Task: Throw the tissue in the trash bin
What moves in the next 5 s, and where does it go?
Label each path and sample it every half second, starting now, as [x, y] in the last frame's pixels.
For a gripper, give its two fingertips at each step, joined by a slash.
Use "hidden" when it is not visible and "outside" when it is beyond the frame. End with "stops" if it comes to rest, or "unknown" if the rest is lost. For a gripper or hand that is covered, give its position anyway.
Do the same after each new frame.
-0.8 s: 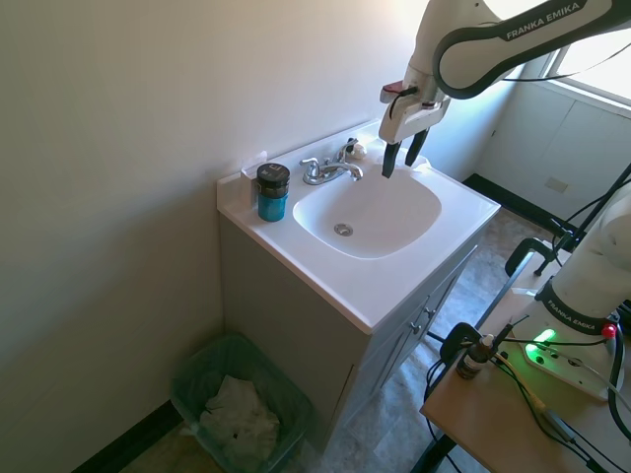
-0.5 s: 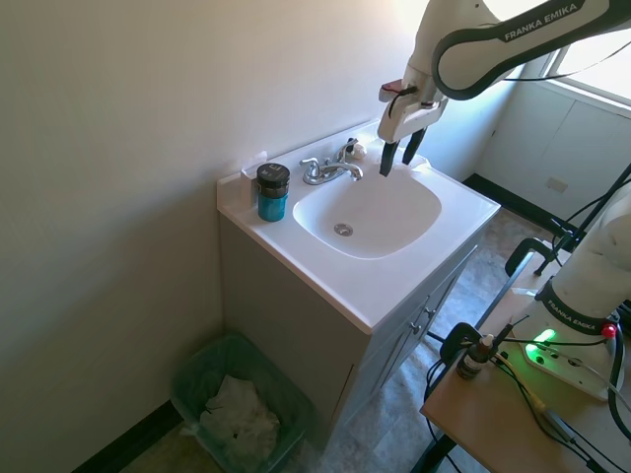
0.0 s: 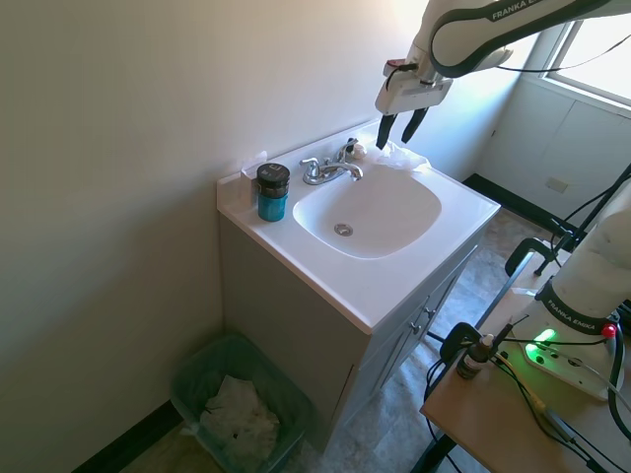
white tissue: [395, 156] [395, 156] [395, 156] [395, 156] [393, 155] [390, 154] [385, 149] [382, 127] [369, 100] [333, 100] [286, 161]
white robot gripper with black fingers: [380, 149]/[403, 142] [388, 140]/[413, 139] [380, 148]/[406, 148] [376, 151]/[402, 151] [378, 152]/[397, 152] [381, 154]/[392, 154] [384, 146]/[390, 147] [390, 116]/[394, 117] [382, 81]/[386, 83] [347, 83]/[354, 83] [295, 145]/[301, 143]

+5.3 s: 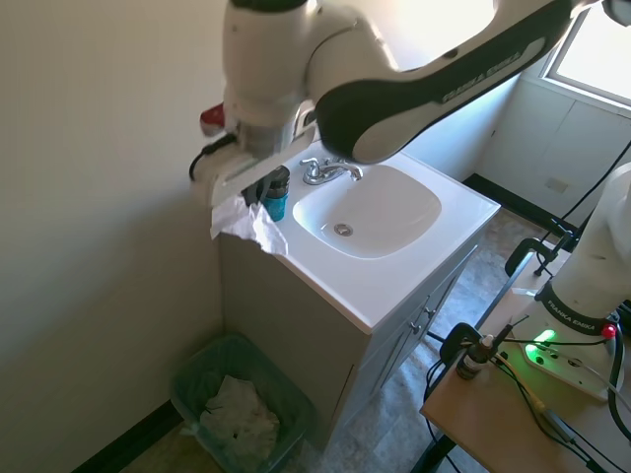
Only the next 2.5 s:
white tissue: [248, 223] [234, 277] [237, 308] [241, 334] [252, 406] [253, 416]
white robot gripper with black fingers: [249, 207]/[256, 204] [229, 263]/[236, 260] [232, 290]/[239, 287] [234, 293]/[245, 285] [226, 296]/[248, 277] [237, 232]/[270, 206]

